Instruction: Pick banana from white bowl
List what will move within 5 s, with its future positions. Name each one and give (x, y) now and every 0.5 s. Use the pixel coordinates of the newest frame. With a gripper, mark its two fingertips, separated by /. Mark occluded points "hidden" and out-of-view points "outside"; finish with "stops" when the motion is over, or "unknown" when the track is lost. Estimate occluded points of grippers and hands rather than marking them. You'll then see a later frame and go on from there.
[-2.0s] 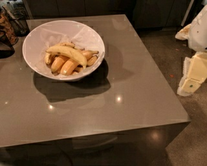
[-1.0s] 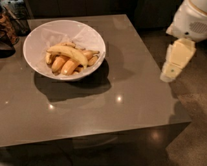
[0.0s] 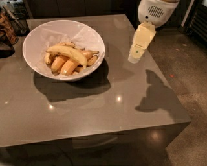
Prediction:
robot gripper: (133, 61)/(141, 21) (117, 58)/(123, 20) (115, 56)/(122, 19) (110, 54)/(114, 19) (104, 51)/(105, 19) (94, 51)/(96, 19) (84, 50)/(86, 19) (82, 50)/(84, 20) (77, 51)/(81, 25) (75, 55)/(79, 29) (73, 57)/(78, 31)

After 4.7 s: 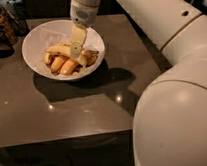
yellow banana: (68, 54) (68, 54) (68, 54) (68, 54) (68, 54) (68, 54) (68, 54) (68, 54) (68, 54) (68, 54) (71, 51)
robot gripper: (74, 56)/(78, 30) (72, 57)/(77, 31) (70, 59)/(75, 33) (68, 61)/(73, 36) (66, 63)/(72, 38) (67, 63)/(72, 39) (67, 64)/(72, 41) (68, 62)/(72, 44) (69, 60)/(71, 48) (70, 60)/(72, 49) (74, 57)/(75, 46)

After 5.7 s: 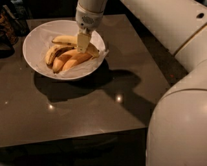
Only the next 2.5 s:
yellow banana: (77, 44) (79, 41) (78, 39) (77, 37) (73, 41) (74, 44)
robot gripper: (81, 52)/(83, 41) (83, 51)/(85, 40) (84, 50)/(86, 38) (83, 48)/(85, 36) (80, 53)/(82, 40) (81, 55)/(83, 42)

